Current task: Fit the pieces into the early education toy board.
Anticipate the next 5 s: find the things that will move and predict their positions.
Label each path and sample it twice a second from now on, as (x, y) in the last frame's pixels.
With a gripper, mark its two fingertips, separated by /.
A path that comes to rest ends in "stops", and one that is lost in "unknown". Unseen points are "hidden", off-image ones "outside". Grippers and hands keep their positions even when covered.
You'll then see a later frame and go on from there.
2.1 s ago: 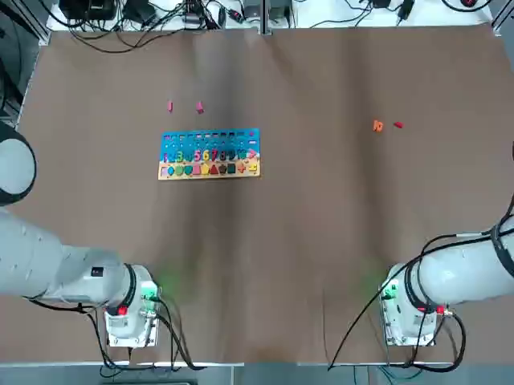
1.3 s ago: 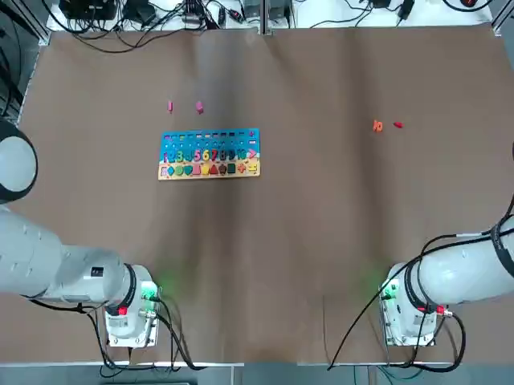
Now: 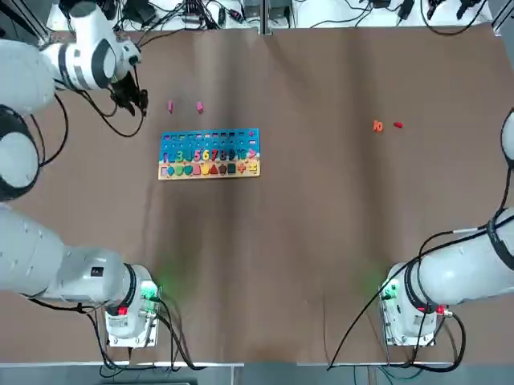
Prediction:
colorful number and shape puzzle board: (209, 154) (209, 154) (209, 154) (209, 154) (209, 154) (215, 154) (229, 154) (248, 153) (266, 151) (281, 150) (291, 149)
left gripper: (133, 115)/(145, 114) (142, 133)/(150, 133) (147, 143)/(152, 142) (151, 150)/(155, 149) (157, 153)/(161, 152) (164, 154)/(168, 154) (177, 155)/(182, 154) (196, 152)/(200, 152) (214, 150)/(218, 149) (229, 150)/(233, 149) (238, 147)/(242, 146)
right gripper: (429, 18)/(459, 18) (406, 50)/(433, 50) (386, 84)/(409, 85) (373, 107)/(395, 108) (371, 115)/(392, 116) (370, 120)/(387, 122) (371, 122)/(386, 125) stops

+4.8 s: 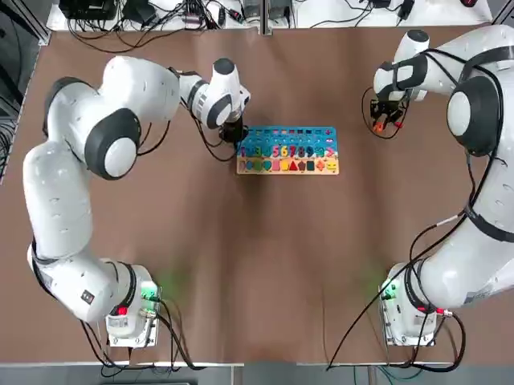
orange number 10 piece: (378, 126) (377, 124) (357, 128) (338, 131) (328, 141) (330, 146) (330, 148) stops
left gripper: (235, 149)/(239, 148) (242, 144)/(246, 144) (215, 119)/(225, 117) (189, 94)/(204, 90) (194, 105)/(207, 102) (190, 110)/(203, 107) (192, 110)/(203, 107) stops
right gripper: (374, 125)/(383, 128) (373, 123)/(381, 125) (353, 126)/(362, 128) (334, 129)/(343, 131) (324, 140)/(334, 141) (325, 144)/(335, 146) (325, 147)/(335, 148) stops

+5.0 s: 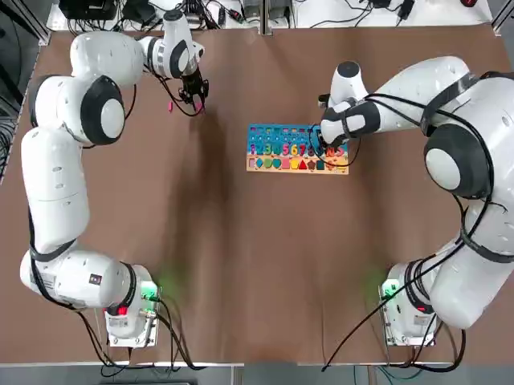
pink rectangle piece: (199, 107) (198, 106) (205, 99) (231, 126) (244, 144) (248, 155) (250, 159) stops
left gripper: (195, 111)/(203, 107) (195, 109)/(202, 106) (202, 102)/(209, 99) (228, 129)/(235, 126) (241, 146)/(248, 144) (245, 157)/(252, 154) (247, 161)/(254, 159) stops
right gripper: (325, 149)/(335, 151) (325, 149)/(335, 151) (324, 149)/(337, 151) (324, 146)/(338, 148) (342, 133)/(358, 136) (372, 113)/(392, 118) (388, 109)/(408, 115) (394, 115)/(411, 122) (397, 119)/(412, 127) stops

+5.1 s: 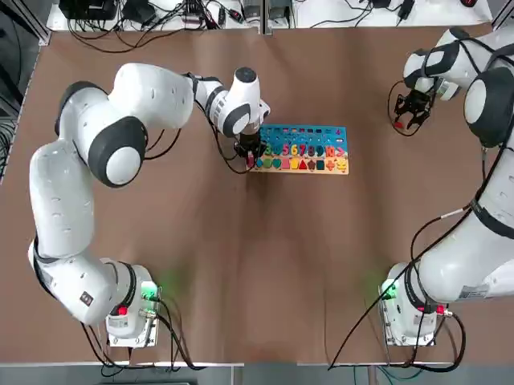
red minus sign piece: (398, 124) (398, 124) (398, 124) (398, 124) (398, 124) (397, 124) (386, 120) (362, 121) (344, 130) (340, 138) (340, 141)
left gripper: (247, 162)/(255, 160) (248, 160)/(256, 158) (248, 161)/(256, 158) (249, 161)/(256, 159) (249, 161)/(256, 159) (249, 161)/(256, 159) (249, 162)/(257, 159) (248, 162)/(258, 160) (246, 161)/(258, 159) (243, 150)/(254, 147) (226, 121)/(238, 118)
right gripper: (395, 121)/(408, 128) (394, 121)/(406, 128) (394, 121)/(405, 127) (394, 121)/(404, 127) (395, 121)/(404, 127) (394, 120)/(402, 126) (383, 117)/(391, 123) (358, 118)/(367, 122) (340, 128)/(349, 131) (336, 136)/(345, 138) (336, 139)/(345, 141)

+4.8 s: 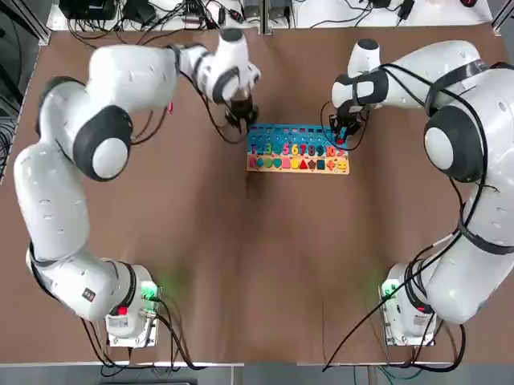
left gripper: (239, 135)/(249, 132) (206, 101)/(221, 97) (187, 92)/(203, 88) (176, 99)/(192, 95) (168, 105)/(182, 102) (166, 109)/(179, 106) (166, 111)/(177, 108) (167, 112)/(176, 109) (168, 111)/(174, 108) (168, 110)/(173, 108) (170, 106)/(175, 103)
right gripper: (336, 139)/(345, 141) (336, 139)/(345, 141) (337, 138)/(345, 141) (337, 138)/(345, 140) (337, 137)/(346, 139) (337, 137)/(346, 139) (337, 137)/(346, 139) (337, 137)/(345, 139) (337, 138)/(346, 140) (336, 139)/(348, 141) (334, 131)/(353, 133)

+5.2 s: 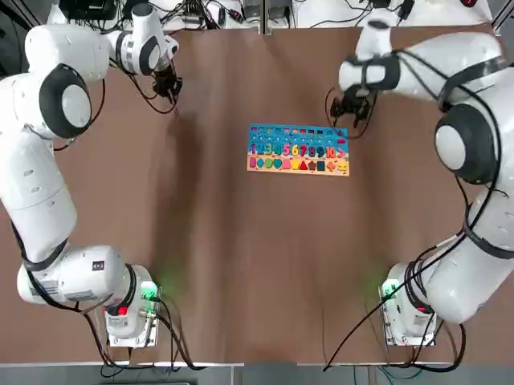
thin pink number 1 piece: (173, 99) (208, 115) (235, 130) (247, 139) (254, 144) (254, 146) stops
left gripper: (171, 103)/(176, 100) (206, 119)/(211, 116) (233, 133)/(238, 131) (245, 142)/(250, 140) (251, 147)/(256, 145) (252, 148)/(257, 147) stops
right gripper: (334, 125)/(355, 127) (371, 65)/(396, 69) (404, 21)/(433, 26) (421, 9)/(451, 13) outside outside outside outside outside outside outside

